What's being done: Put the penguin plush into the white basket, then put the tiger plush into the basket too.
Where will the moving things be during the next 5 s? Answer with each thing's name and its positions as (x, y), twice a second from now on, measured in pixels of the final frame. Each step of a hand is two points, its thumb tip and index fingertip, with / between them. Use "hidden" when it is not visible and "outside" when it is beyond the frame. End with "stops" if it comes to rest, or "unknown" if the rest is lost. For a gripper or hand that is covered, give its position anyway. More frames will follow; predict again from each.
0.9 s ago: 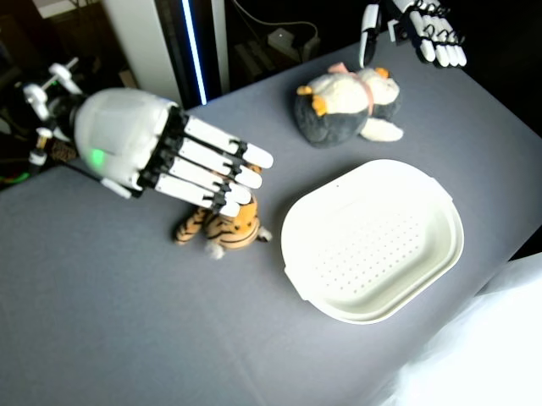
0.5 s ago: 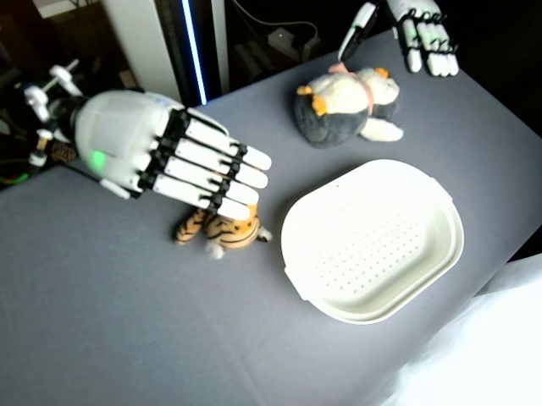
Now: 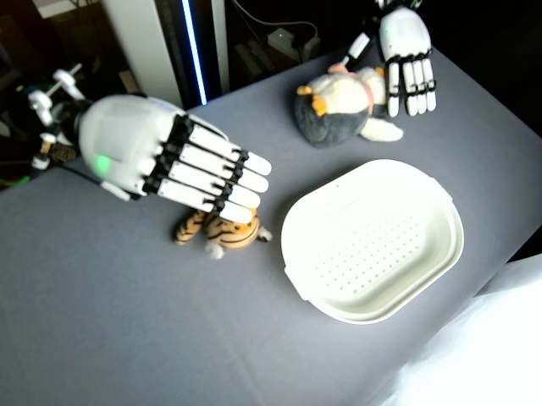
penguin plush: (347, 105) (350, 101) (384, 120) (418, 139) (418, 162) (425, 183) stops
left robot hand: (228, 140)/(269, 169) (228, 140)/(268, 169) (227, 144)/(268, 172) (226, 148)/(268, 174) (227, 147)/(269, 172) (227, 148)/(268, 174) (223, 105)/(274, 105) (214, 129)/(264, 120) (209, 157)/(257, 152) (207, 166)/(251, 161) (208, 166)/(254, 161)
right robot hand: (343, 66)/(393, 115) (354, 72)/(378, 120) (387, 85)/(421, 134) (419, 97)/(464, 149) (416, 120)/(463, 183) (411, 148)/(467, 191) (385, 109)/(471, 101) (362, 78)/(453, 58) (356, 71)/(445, 50) (354, 67)/(443, 47) (354, 65)/(444, 46)

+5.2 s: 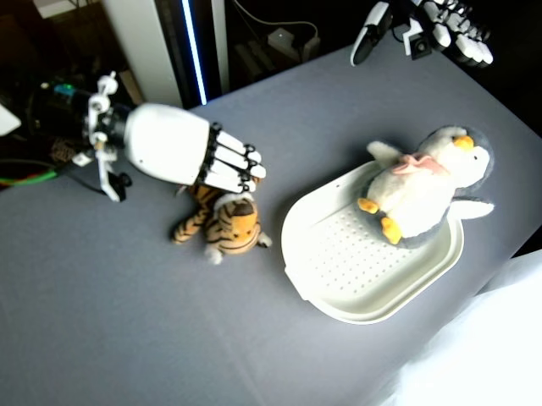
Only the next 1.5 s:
striped tiger plush: (216, 200) (217, 217) (272, 235) (331, 235)
left robot hand: (209, 166)/(258, 159) (208, 181)/(250, 172) (253, 189)/(285, 174) (326, 182)/(367, 168)

